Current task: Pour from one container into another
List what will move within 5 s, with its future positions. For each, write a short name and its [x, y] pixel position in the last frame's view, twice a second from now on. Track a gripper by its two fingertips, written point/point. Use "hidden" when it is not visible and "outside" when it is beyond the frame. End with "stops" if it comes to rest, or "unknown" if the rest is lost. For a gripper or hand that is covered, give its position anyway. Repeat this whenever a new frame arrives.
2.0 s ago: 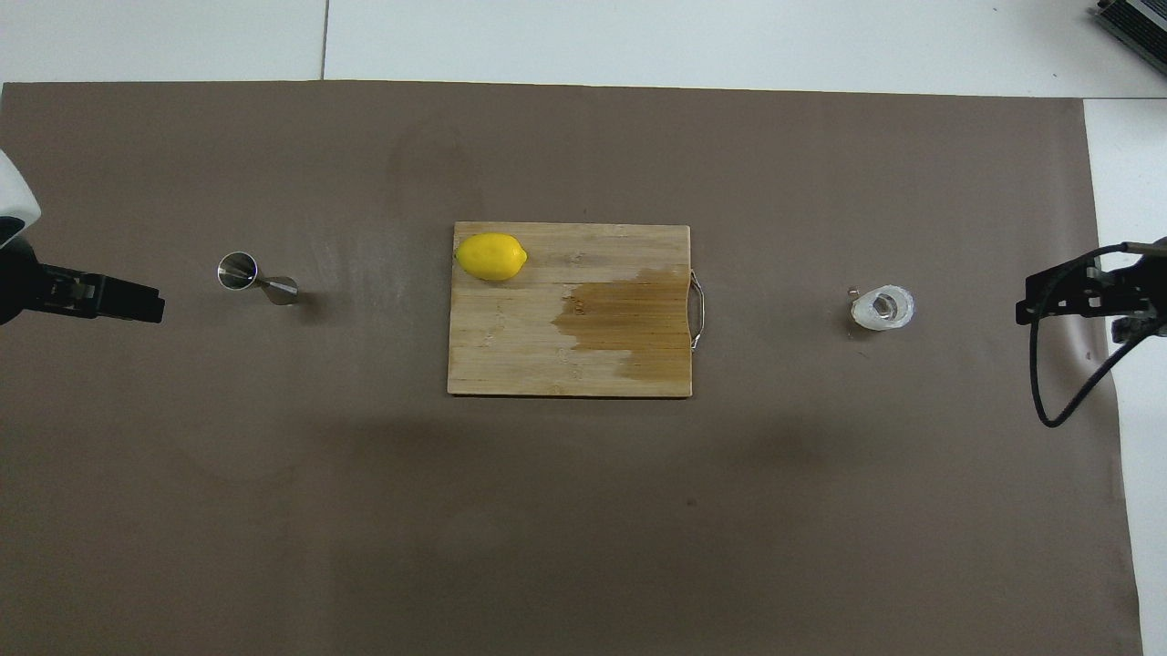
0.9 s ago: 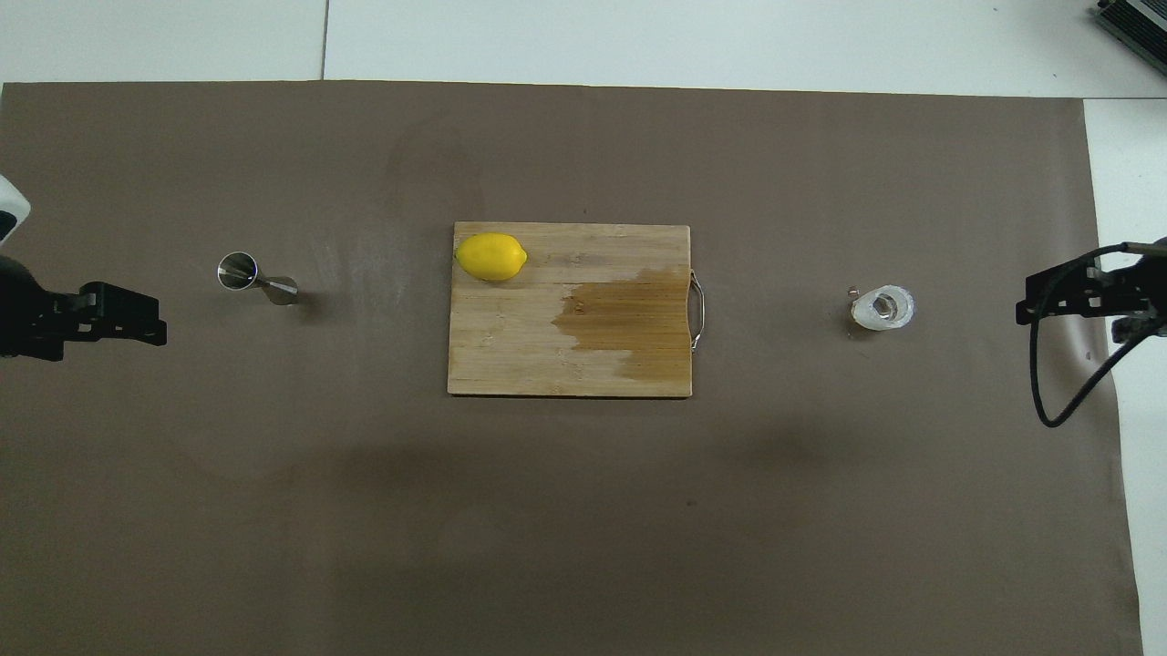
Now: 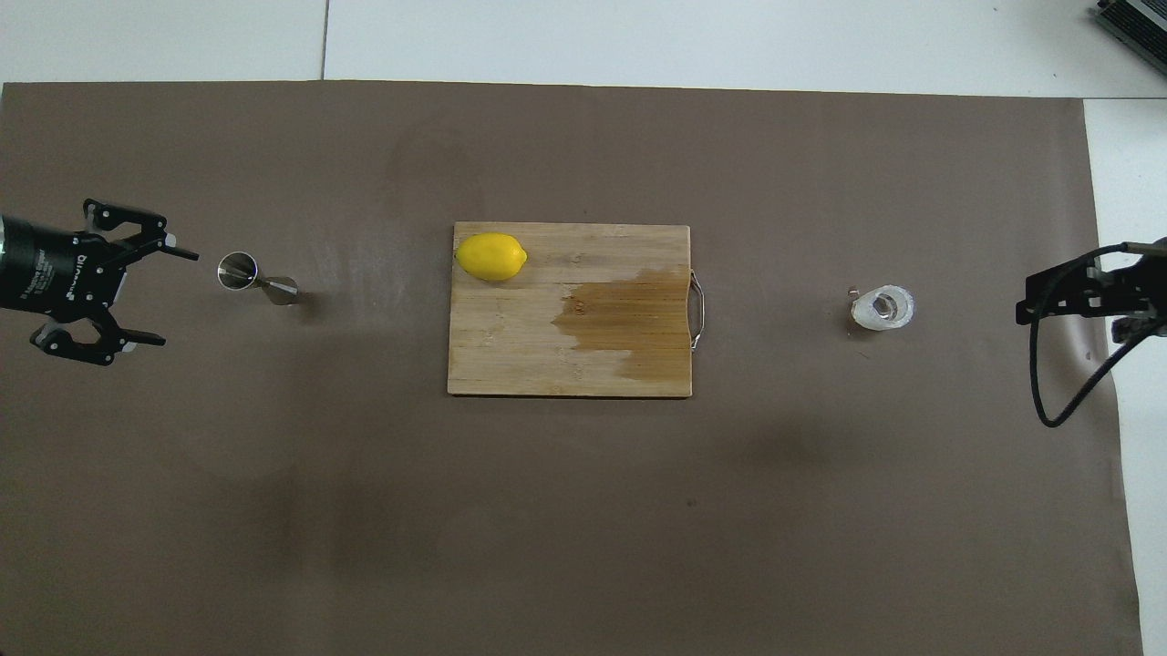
robot's left gripper: [187, 258]/[155, 336] [170, 215]/[176, 294] [202, 233]/[215, 301] [220, 249]/[237, 311] [232, 252]/[250, 315] [232, 251]/[249, 316] [231, 250]/[249, 315] [233, 250]/[251, 311] [239, 255]/[253, 297] [241, 259]/[252, 291] [257, 246]/[267, 280]

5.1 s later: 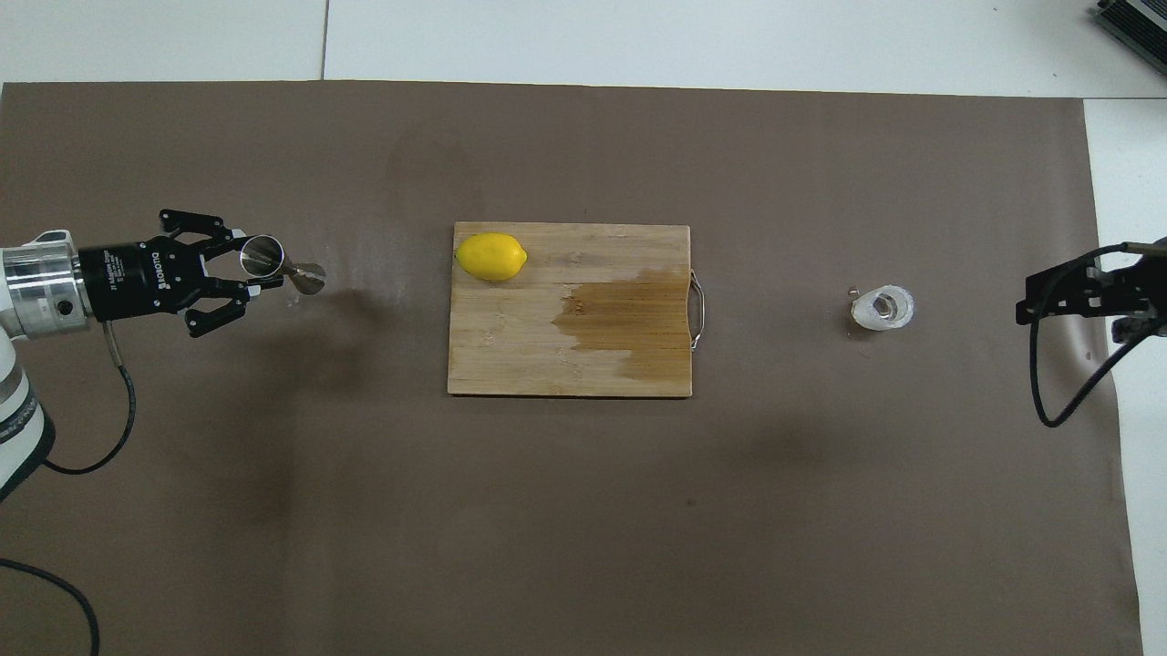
steel jigger: [281, 266] [385, 256] [506, 243] [567, 245] [604, 241] [613, 261] [629, 280] [634, 292] [632, 292] [629, 295] [624, 300]
robot's left gripper: [266, 241]/[277, 276] [378, 227]/[388, 265] [503, 215]/[521, 250] [563, 227]/[588, 258] [591, 220]/[615, 248] [599, 241]/[623, 268] [616, 259]/[639, 286] [623, 270]/[645, 296] [620, 272]/[642, 297] [614, 268]/[644, 301] [602, 259]/[649, 310]

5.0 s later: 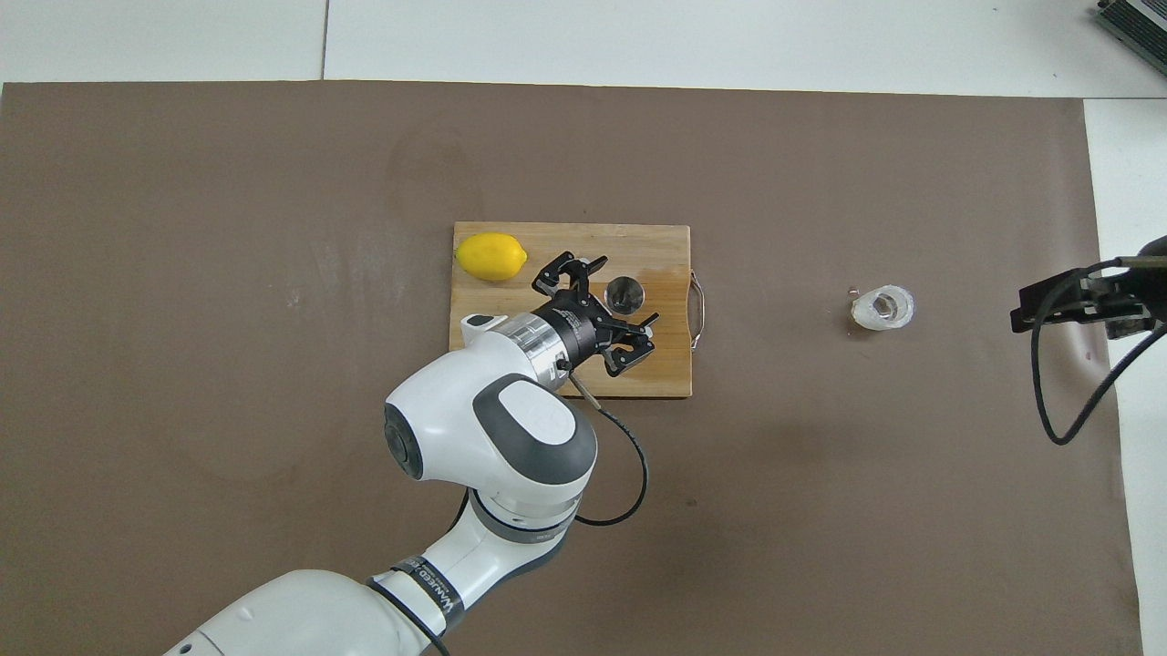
small clear glass: [882, 308] [882, 308] [882, 308] [882, 308] [882, 308] [882, 308] [882, 308] [880, 306] [879, 305] [855, 285] [787, 251]
robot's left gripper: [602, 259]/[650, 310] [591, 222]/[644, 278] [573, 178]/[614, 246] [572, 180]/[596, 256] [521, 197]/[511, 276] [472, 205]/[427, 270] [351, 234]/[277, 260] [286, 248]/[204, 268] [148, 250]/[48, 261] [135, 281]/[30, 290] [139, 304]/[36, 311]
robot's right gripper: [1110, 327]/[1020, 320] [1087, 277]/[1024, 326] [1064, 277]/[1038, 344] [1015, 273]/[1004, 339] [982, 278]/[979, 343] [930, 277]/[930, 339] [886, 268]/[880, 327] [867, 280]/[862, 338] [862, 290]/[859, 323] [845, 283]/[843, 315] [770, 234]/[766, 270]

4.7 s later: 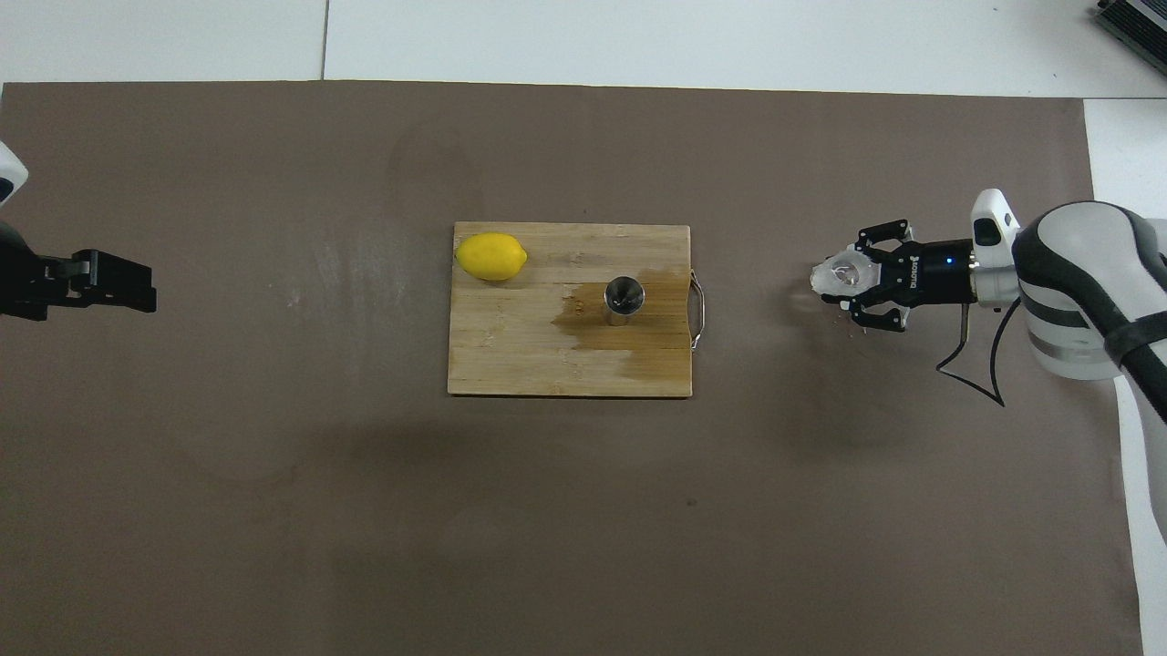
small clear glass: [842, 275] [759, 239] [699, 258] [665, 276] [656, 288] [655, 292] [658, 289] hidden hidden hidden hidden
robot's right gripper: [825, 263]/[822, 296] [740, 230]/[734, 266] [681, 244]/[677, 281] [668, 261]/[668, 299] [667, 264]/[674, 301] [666, 263]/[676, 300] [670, 257]/[681, 294] [664, 255]/[676, 292] stops

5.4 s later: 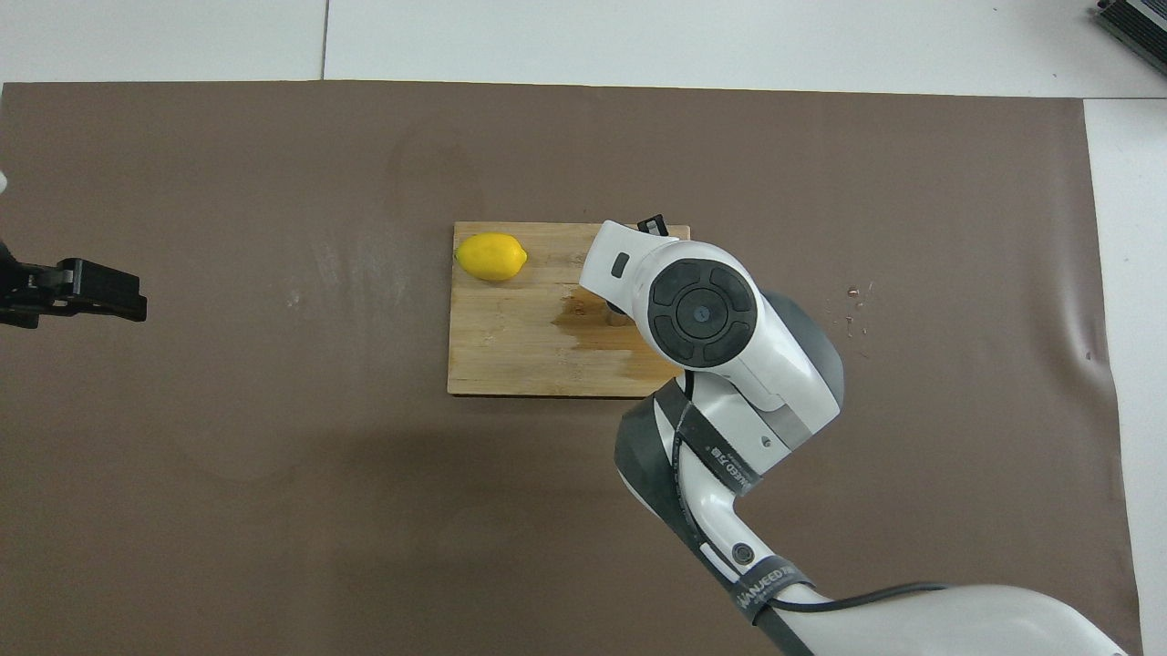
small clear glass: hidden hidden hidden hidden [711, 252] [805, 251] [873, 284] [872, 301] stops
robot's right gripper: [660, 253]/[674, 289] [660, 253]/[674, 290] [665, 252]/[675, 289] [659, 256]/[665, 295] [714, 226]/[714, 266] [797, 229]/[795, 267] [861, 273]/[859, 308] [858, 279]/[857, 321] [875, 255]/[871, 320] [904, 276]/[881, 333] [946, 310]/[891, 343]

